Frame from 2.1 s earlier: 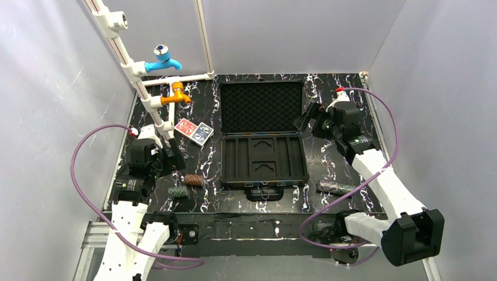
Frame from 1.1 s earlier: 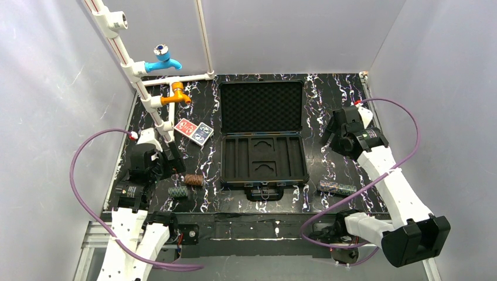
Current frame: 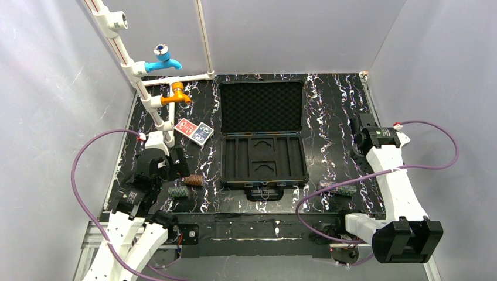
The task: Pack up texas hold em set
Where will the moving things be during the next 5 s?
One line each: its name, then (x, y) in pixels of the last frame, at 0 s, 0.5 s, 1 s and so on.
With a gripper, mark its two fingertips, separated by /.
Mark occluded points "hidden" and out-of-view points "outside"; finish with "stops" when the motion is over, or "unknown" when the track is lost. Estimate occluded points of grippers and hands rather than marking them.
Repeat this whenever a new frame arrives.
left gripper: (187, 175)/(171, 179) (189, 177)/(173, 181) (189, 179)/(173, 183) (189, 180)/(173, 184) (189, 180)/(173, 184) (188, 181)/(173, 185) (188, 182)/(173, 186) (189, 183)/(174, 186) (191, 184)/(176, 187) stops
right gripper: (350, 155)/(367, 166) (353, 166)/(367, 181) (345, 175)/(355, 194) (341, 176)/(346, 196) (344, 180)/(345, 196) (349, 164)/(351, 178) (350, 147)/(356, 159) (338, 134)/(347, 144) (297, 136)/(309, 139) (286, 144)/(298, 145) (280, 141)/(293, 141)

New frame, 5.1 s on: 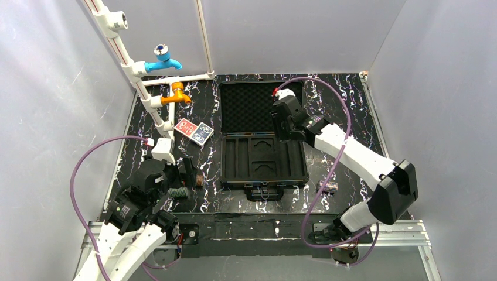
right gripper: (280, 140)/(292, 140) (283, 144)/(295, 143) (286, 147)/(298, 146) (289, 151)/(301, 149) (290, 152)/(303, 150) (290, 149)/(302, 148) (290, 149)/(302, 147) (290, 149)/(303, 147) (289, 149)/(304, 148) (291, 151)/(306, 151) (292, 152)/(308, 155)

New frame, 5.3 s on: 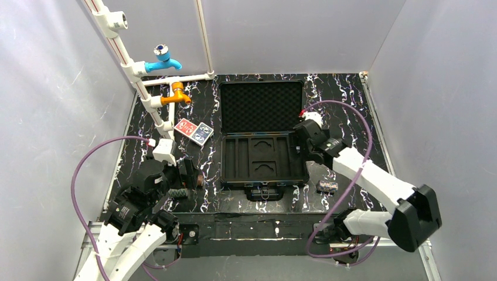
purple poker chip stack: (328, 186) (328, 186) (328, 186) (328, 186) (327, 187) (325, 188) (321, 168) (309, 154) (301, 157) stops
right gripper: (294, 153)/(309, 157) (305, 158)/(320, 165) (314, 163)/(330, 175) (320, 173)/(333, 188) (323, 178)/(334, 192) (325, 180)/(333, 191) (319, 161)/(329, 169) (306, 149)/(317, 153) (296, 152)/(308, 154) (293, 155)/(305, 155) (293, 156)/(305, 156)

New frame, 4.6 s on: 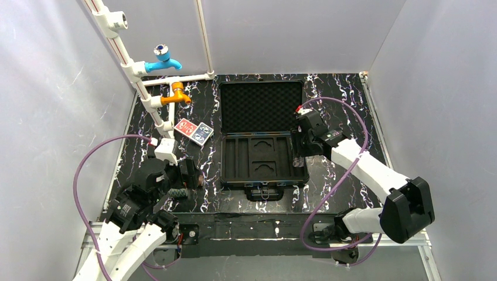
right gripper: (293, 155)/(305, 155) (293, 156)/(305, 156) (293, 157)/(305, 157) (292, 159)/(304, 158) (292, 159)/(304, 159) (292, 160)/(305, 159) (291, 159)/(305, 158) (291, 158)/(306, 158) (294, 163)/(306, 162) (296, 167)/(307, 167) (297, 170)/(307, 169)

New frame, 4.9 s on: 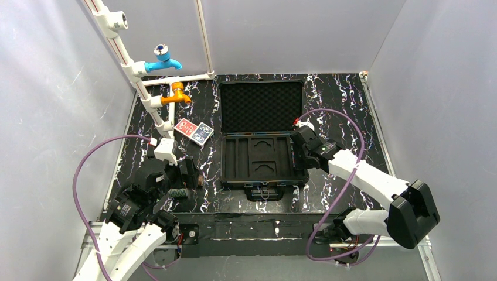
left gripper: (195, 186)/(179, 188) (196, 186)/(180, 188) (196, 185)/(181, 187) (197, 182)/(181, 184) (197, 175)/(183, 178) (202, 166)/(187, 171) (203, 163)/(189, 170) (203, 164)/(189, 172) (203, 169)/(186, 180) (202, 173)/(188, 187) (202, 175)/(189, 188)
right gripper: (297, 169)/(307, 168) (297, 175)/(308, 174) (295, 173)/(306, 171) (292, 167)/(305, 168) (289, 145)/(302, 157) (284, 148)/(298, 160) (280, 150)/(295, 163) (278, 152)/(293, 166) (275, 154)/(290, 168) stops

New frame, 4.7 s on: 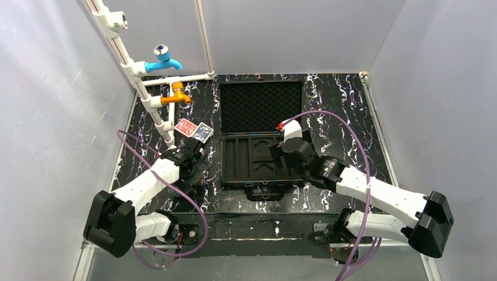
orange-brown poker chip stack: (193, 180) hidden hidden hidden (206, 176) (206, 175) (210, 167) (232, 156) (254, 148) (273, 143) (281, 143)
left gripper: (202, 175)/(189, 189) (202, 175)/(190, 187) (201, 176)/(191, 185) (210, 171)/(198, 179) (214, 171)/(200, 178) (213, 171)/(199, 178) (217, 165)/(203, 170) (238, 154)/(225, 158) (261, 146)/(247, 149) (279, 140)/(266, 144) (286, 140)/(274, 144)
right gripper: (273, 156)/(288, 169) (273, 156)/(288, 169) (273, 156)/(288, 169) (272, 156)/(287, 169) (270, 156)/(285, 170) (269, 157)/(285, 170) (275, 153)/(291, 166) (285, 145)/(300, 158) (289, 143)/(305, 156) (299, 139)/(315, 151) (305, 135)/(321, 147)

